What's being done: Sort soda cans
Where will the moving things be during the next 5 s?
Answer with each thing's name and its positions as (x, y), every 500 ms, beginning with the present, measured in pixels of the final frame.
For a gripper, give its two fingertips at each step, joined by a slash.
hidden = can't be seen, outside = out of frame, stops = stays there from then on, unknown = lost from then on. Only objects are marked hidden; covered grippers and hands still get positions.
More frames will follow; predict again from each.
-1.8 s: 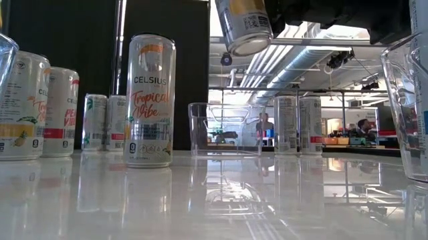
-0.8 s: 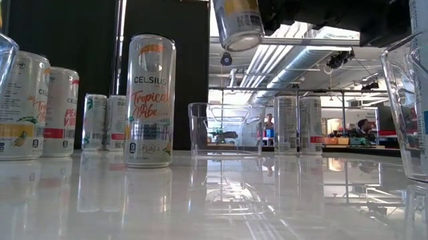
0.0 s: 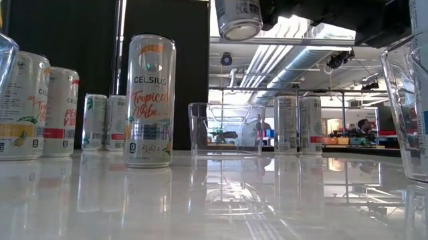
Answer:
white Celsius can with yellow band: (238, 13) (237, 12) (236, 11) (236, 11) (232, 14) (224, 20) (220, 26) (219, 30) (219, 37) (223, 53) (238, 83)
robot's right gripper: outside outside outside outside outside outside/(217, 9) (218, 3)/(218, 24) (217, 15)/(219, 34) (217, 30)/(219, 46) (218, 54)/(224, 65) (241, 84)/(246, 94)

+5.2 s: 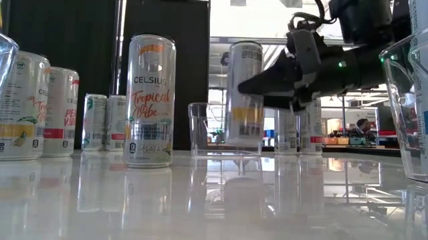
white Celsius can with yellow band: (245, 94) (235, 101) (227, 107) (227, 107) (227, 107) (227, 107) (227, 107) (227, 107) (227, 107) (228, 107) (215, 37)
robot's left gripper: outside outside outside outside (167, 12)/outside (156, 23)/(170, 17) (157, 23)/(172, 13) (160, 23)/(173, 12) (161, 23)/(175, 11) (161, 21)/(176, 10) (158, 17)/(173, 4)
robot's right gripper: (239, 92)/(243, 102) (223, 111)/(229, 120) (220, 108)/(226, 119) (222, 56)/(227, 72) (223, 39)/(224, 58) (237, 4)/(235, 33) (236, 12)/(236, 39) (222, 41)/(223, 60) (222, 57)/(219, 74) (230, 82)/(225, 90) (219, 1)/(218, 13)

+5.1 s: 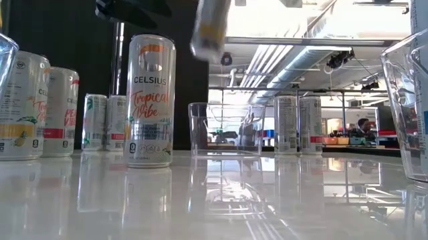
white Celsius can with yellow band: (212, 20) (223, 48) (212, 99) (199, 111) (194, 118) stops
Celsius Tropical Vibe can: (150, 101) (150, 101) (150, 101) (150, 101) (150, 101) (150, 101) (150, 101) (150, 101) (150, 101) (150, 101) (158, 93)
clear plastic bin: (227, 130) (227, 130) (227, 130) (221, 130) (214, 130) stops
robot's left gripper: (156, 18)/(171, 6) (146, 53)/(162, 49) (136, 85)/(149, 89) (129, 95)/(142, 101) (129, 95)/(142, 101) (131, 96)/(143, 101) (130, 76)/(142, 76) (129, 54)/(131, 46) (129, 52)/(132, 44) stops
robot's right gripper: outside (220, 28)/(225, 37) (205, 82)/(210, 87) (196, 99)/(202, 104) (188, 104)/(194, 109) (189, 83)/(195, 89) outside/(196, 12) outside/(169, 12) outside/(155, 33) (136, 32)/(149, 55) (134, 39)/(146, 60)

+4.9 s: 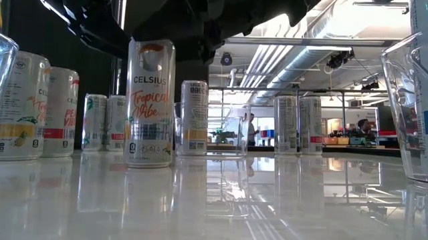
Celsius Tropical Vibe can: (150, 101) (187, 63) (223, 25) (223, 60) (223, 94) (223, 115) stops
robot's left gripper: (129, 51)/(133, 42) (129, 51)/(133, 42) (129, 51)/(133, 42) (129, 52)/(133, 42) (129, 51)/(134, 41) (129, 51)/(134, 41) (129, 51)/(134, 41) (129, 43)/(133, 31) outside (64, 19)/(71, 3) (75, 40)/(90, 34)
robot's right gripper: (134, 36)/(147, 58) (136, 37)/(148, 54) outside (219, 30)/(229, 39) (210, 73)/(221, 80) (210, 86)/(222, 94) (213, 65)/(225, 76) (226, 18)/(237, 32) (237, 7)/(241, 24) (244, 34)/(250, 38) (244, 36)/(246, 38)

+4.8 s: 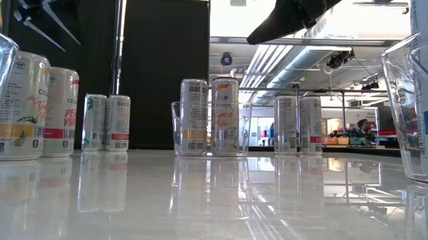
white Celsius can with red band: (118, 123) (118, 123) (118, 123) (118, 123) (118, 123) (118, 123) (118, 123) (118, 123) (118, 123) (118, 121) (124, 105)
robot's left gripper: (65, 42)/(81, 36) (112, 53)/(122, 45) (121, 75)/(127, 74) (113, 84)/(119, 84) (116, 93)/(118, 93) (115, 96)/(117, 98) (116, 89)/(118, 91) (119, 91)/(120, 92) (116, 97)/(117, 98) (113, 96)/(114, 97) (120, 79)/(121, 78)
robot's right gripper: (249, 41)/(251, 42) (233, 28)/(236, 33) (232, 33)/(237, 40) stops

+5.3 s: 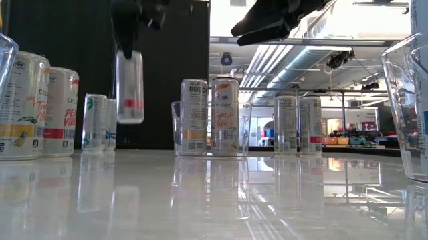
white Celsius can with red band: (130, 87) (81, 13) hidden hidden hidden hidden hidden hidden hidden hidden hidden
clear plastic bin: (7, 70) (7, 70) (7, 71) (8, 73) (11, 81) (12, 85) stops
robot's left gripper: (124, 55)/(124, 50) outside outside outside outside outside (46, 7)/outside (47, 57)/(60, 53) (62, 60)/(74, 53) (55, 74)/(66, 72) (57, 76)/(63, 74)
robot's right gripper: (233, 34)/(237, 43) (238, 33)/(241, 43) (237, 18)/(240, 31) (235, 14)/(238, 27) (235, 13)/(238, 26) (235, 13)/(238, 27) (225, 42)/(229, 50) (201, 33)/(208, 44) (198, 32)/(206, 43) (198, 37)/(207, 47) (197, 35)/(206, 46)

